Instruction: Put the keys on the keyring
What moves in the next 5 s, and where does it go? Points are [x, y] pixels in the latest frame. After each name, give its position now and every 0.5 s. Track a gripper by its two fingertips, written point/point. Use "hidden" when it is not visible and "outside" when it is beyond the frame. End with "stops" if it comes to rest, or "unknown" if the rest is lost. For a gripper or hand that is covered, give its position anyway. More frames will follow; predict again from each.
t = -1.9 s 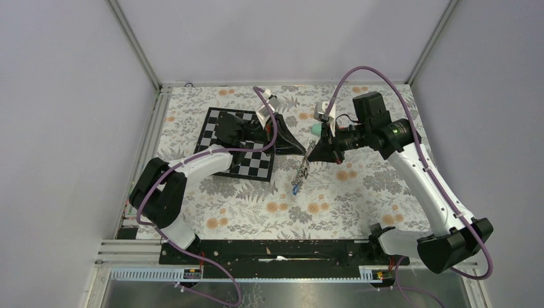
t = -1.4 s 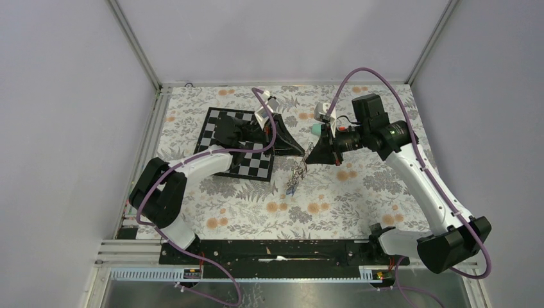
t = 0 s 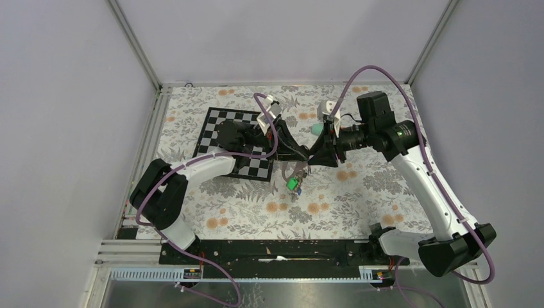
metal keyring with tagged keys: [296, 175] [302, 175] [309, 175] [313, 163] [313, 163] [315, 166] [315, 167] [315, 168] [314, 168] [314, 168] [309, 165]
robot's left gripper: [309, 159]/[309, 159] [308, 157]/[308, 157] [309, 153]/[309, 153] [309, 152]/[307, 157] [311, 148]/[308, 157] [314, 145]/[312, 151] [317, 147]/[314, 153] [318, 149]/[316, 153] [317, 151]/[316, 152] [317, 152]/[317, 152] [310, 148]/[310, 148]
robot's right gripper: [308, 162]/[308, 153] [308, 159]/[308, 159] [311, 154]/[311, 154] [315, 147]/[315, 147] [318, 148]/[318, 148] [320, 150]/[320, 150] [320, 151]/[320, 151] [319, 152]/[319, 152] [318, 152]/[318, 152] [318, 153]/[318, 153] [317, 157]/[319, 151]

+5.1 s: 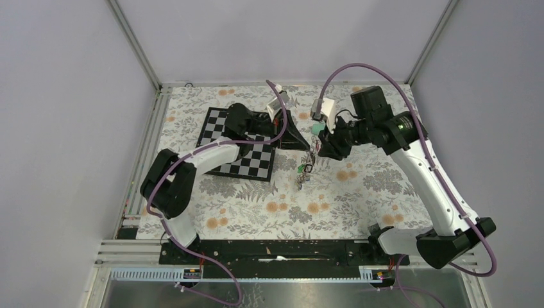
metal keyring with tagged keys: [307, 164] [304, 157] [305, 162] [304, 164] [304, 166] [303, 166] [299, 167] [297, 166] [296, 166] [294, 171] [302, 170]
robot's right gripper: [319, 154]/[321, 147] [316, 149]/[318, 143] [311, 158]/[312, 152] [311, 160]/[311, 153] [310, 158]/[310, 152] [309, 155]/[309, 155] [307, 157]/[307, 157] [305, 158]/[305, 158] [304, 159]/[304, 159] [302, 157]/[302, 157] [308, 156]/[308, 156]

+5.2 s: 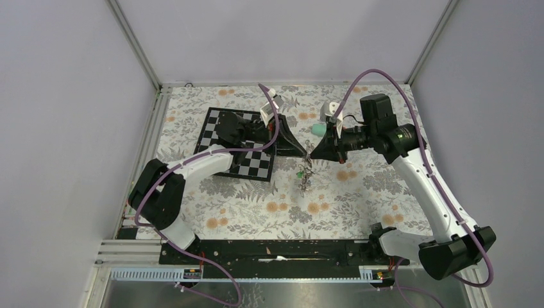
metal keyring with tagged keys: [305, 169] [303, 168] [302, 169] [301, 170] [301, 169] [302, 170] [302, 169] [304, 168] [300, 177] [295, 199] [309, 202]
robot's left gripper: [307, 154]/[307, 154] [305, 153]/[305, 153] [305, 152]/[305, 152] [305, 152]/[305, 152] [305, 153]/[305, 153] [305, 153]/[305, 153] [304, 153]/[304, 153] [305, 153]/[305, 153] [285, 147]/[284, 156] [274, 143]/[277, 157] [259, 142]/[266, 157]
robot's right gripper: [310, 156]/[310, 156] [311, 164]/[311, 157] [308, 171]/[308, 159] [306, 168]/[305, 162] [307, 165]/[307, 165] [311, 165]/[311, 165] [313, 161]/[313, 161] [315, 159]/[315, 158] [307, 168]/[307, 168] [313, 188]/[313, 187] [341, 206]/[341, 205]

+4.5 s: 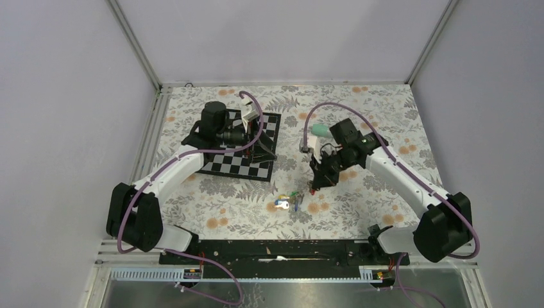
metal keyring with tagged keys: [295, 199] [309, 202] [316, 203] [317, 200] stops
robot's left gripper: [274, 143]/[277, 157] [259, 142]/[267, 157] [257, 142]/[265, 158] [257, 142]/[265, 158] [256, 143]/[265, 160] [256, 142]/[264, 160] [256, 143]/[264, 160] [244, 133]/[258, 150] [214, 120]/[236, 132] [189, 123]/[216, 130] [190, 122]/[215, 126]
robot's right gripper: [312, 187]/[313, 187] [341, 205]/[341, 205] [346, 211]/[346, 210] [339, 196]/[339, 196] [343, 199]/[343, 198] [343, 205]/[343, 205] [344, 212]/[347, 208] [341, 197]/[348, 186] [333, 164]/[352, 148] [339, 136]/[365, 126] [336, 141]/[360, 130]

